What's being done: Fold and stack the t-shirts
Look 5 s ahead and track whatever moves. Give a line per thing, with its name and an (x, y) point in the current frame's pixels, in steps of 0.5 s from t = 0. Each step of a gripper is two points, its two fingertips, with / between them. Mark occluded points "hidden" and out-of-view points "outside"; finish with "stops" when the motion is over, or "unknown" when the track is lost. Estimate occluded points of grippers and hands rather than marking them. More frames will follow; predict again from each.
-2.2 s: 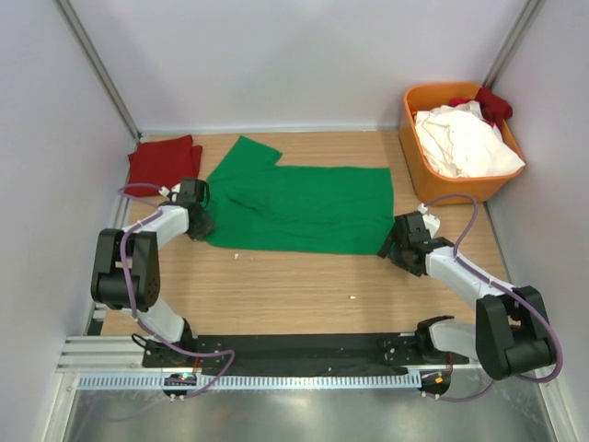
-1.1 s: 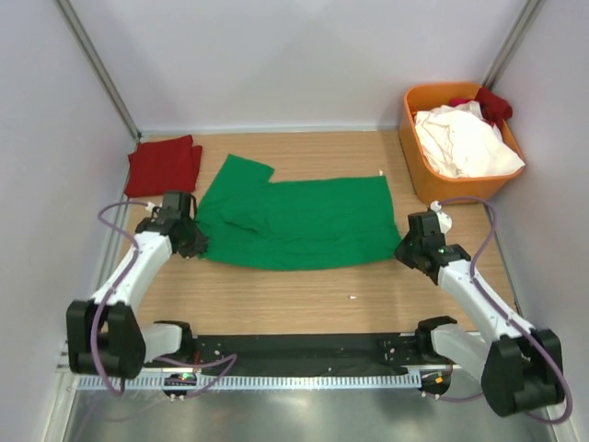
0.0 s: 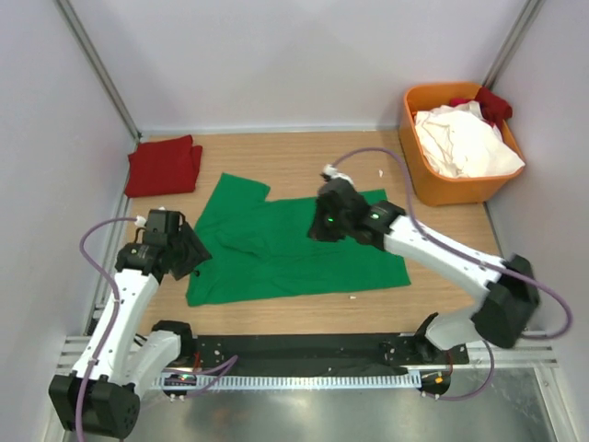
robot's left gripper: (194, 267)/(209, 256) (211, 274)/(224, 264) (208, 276)/(221, 266) (207, 276)/(220, 266) (207, 276)/(220, 266) (207, 276)/(219, 266) (207, 276)/(219, 266) (206, 276)/(219, 266) (206, 276)/(219, 266) (196, 264)/(218, 249) (209, 186)/(231, 175)
robot's right gripper: (310, 233)/(310, 233) (252, 242)/(252, 242) (261, 236)/(261, 236) (265, 227)/(276, 227) (257, 231)/(266, 231) (254, 238)/(262, 238) (255, 241)/(259, 241) (264, 240)/(264, 240) (270, 237)/(270, 237) (264, 225)/(285, 222) (290, 216)/(315, 213)

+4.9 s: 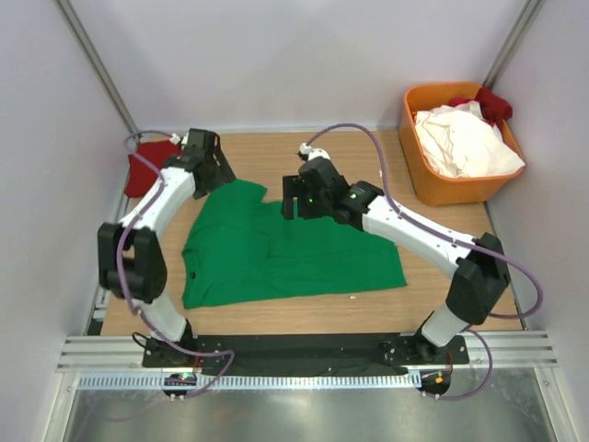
robot's left gripper: (207, 192)/(228, 181) (211, 186)/(231, 177) (214, 181)/(231, 173) (226, 178)/(226, 178) (218, 180)/(218, 180) (215, 179)/(215, 179) (216, 184)/(217, 184) (211, 178)/(211, 178) (202, 201)/(202, 201) (206, 207)/(216, 203) (202, 209)/(212, 205)
robot's right gripper: (284, 210)/(309, 207) (314, 237)/(341, 234) (320, 246)/(347, 243) (341, 232)/(368, 233) (360, 195)/(384, 201) (367, 188)/(387, 192) (374, 191)/(380, 193) (378, 192)/(378, 192) (387, 189)/(387, 189) (383, 198)/(383, 198) (381, 197)/(381, 197)

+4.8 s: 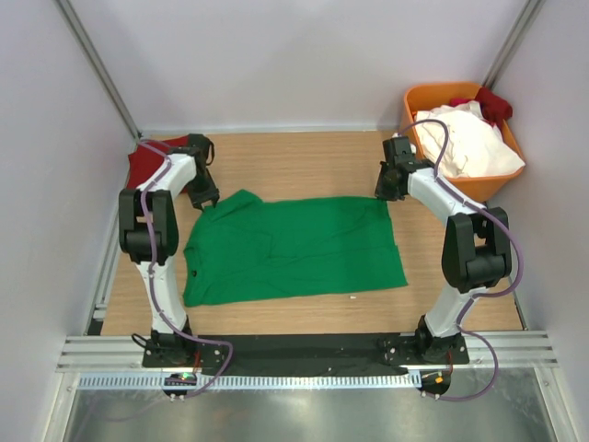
green t-shirt: (293, 249) (293, 249) (293, 249) (293, 249) (293, 251) (294, 255) (294, 259) stops
robot's left gripper: (204, 209)/(213, 206) (204, 209)/(212, 205) (209, 206)/(209, 206) (202, 188)/(202, 188) (195, 206)/(195, 206) (192, 224)/(192, 224) (190, 233)/(190, 233) (188, 238)/(188, 238) (185, 248)/(185, 248) (188, 259)/(189, 258) (187, 262)/(195, 258)
robot's right gripper: (382, 197)/(382, 197) (379, 198)/(379, 198) (379, 200)/(379, 200) (377, 201)/(377, 201) (379, 204)/(379, 204) (382, 208)/(382, 208) (385, 211)/(385, 211) (388, 218)/(388, 218) (390, 224)/(390, 224) (391, 227)/(391, 227) (392, 230)/(422, 239)

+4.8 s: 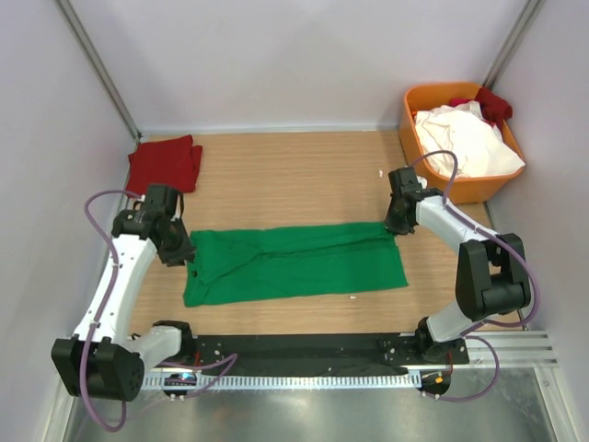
green t-shirt: (294, 263) (294, 263) (291, 258) (274, 248) (252, 241) (248, 239) (250, 237) (258, 228) (267, 219) stops
robot's left gripper: (186, 263)/(192, 260) (197, 255)/(205, 251) (216, 264)/(223, 261) (245, 196)/(250, 194) (286, 153)/(313, 153) (210, 187)/(241, 184) (192, 241)/(223, 233) (191, 254)/(221, 246) (193, 255)/(223, 247) (189, 250)/(220, 242) (189, 250)/(219, 242)
robot's right gripper: (391, 231)/(395, 232) (382, 222)/(408, 230) (352, 239)/(373, 242) (291, 287)/(313, 285) (276, 237)/(307, 233) (318, 210)/(343, 214) (314, 187)/(330, 193) (320, 165)/(320, 165) (324, 176)/(348, 182) (280, 282)/(302, 284) (268, 297)/(284, 299)

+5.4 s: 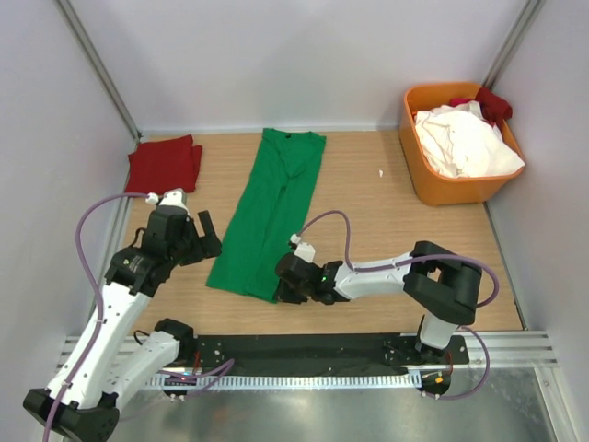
green t-shirt: (270, 216) (286, 224) (296, 231) (296, 231) (296, 231) (295, 227) (293, 210) (293, 205) (294, 200) stops
robot's left gripper: (189, 251)/(219, 243) (212, 266)/(240, 260) (242, 307)/(266, 303) (263, 318)/(276, 316) (270, 318)/(270, 317) (269, 301)/(269, 301) (252, 259)/(252, 259) (260, 224)/(261, 224) (262, 201)/(262, 201) (242, 191)/(265, 189) (240, 244)/(261, 237)
robot's right gripper: (275, 297)/(277, 297) (320, 300)/(320, 300) (339, 307)/(339, 307) (339, 310)/(339, 310) (339, 311)/(339, 311) (333, 305)/(333, 305) (328, 254)/(328, 254) (332, 225)/(332, 225) (325, 206)/(325, 206) (328, 185)/(354, 186) (323, 242)/(346, 248)

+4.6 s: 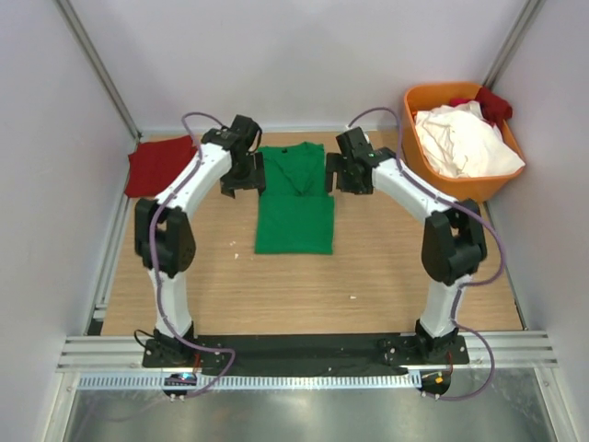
green t-shirt: (294, 200) (294, 200) (294, 200) (294, 200) (295, 219) (287, 223) (287, 216) (287, 213) (287, 213) (289, 213) (277, 205)
robot's left gripper: (237, 197)/(260, 194) (240, 250)/(263, 242) (247, 247)/(265, 239) (260, 250)/(261, 250) (262, 262)/(263, 262) (244, 239)/(244, 239) (244, 193)/(244, 192) (228, 188)/(252, 182) (238, 203)/(258, 194) (254, 199)/(265, 193) (263, 194)/(264, 193)
robot's right gripper: (328, 191)/(354, 193) (324, 248)/(345, 255) (323, 247)/(334, 252) (327, 252)/(327, 252) (329, 269)/(329, 269) (331, 235)/(331, 235) (329, 191)/(329, 191) (333, 168)/(356, 173) (337, 220)/(361, 225) (340, 235)/(363, 240) (340, 242)/(363, 247)

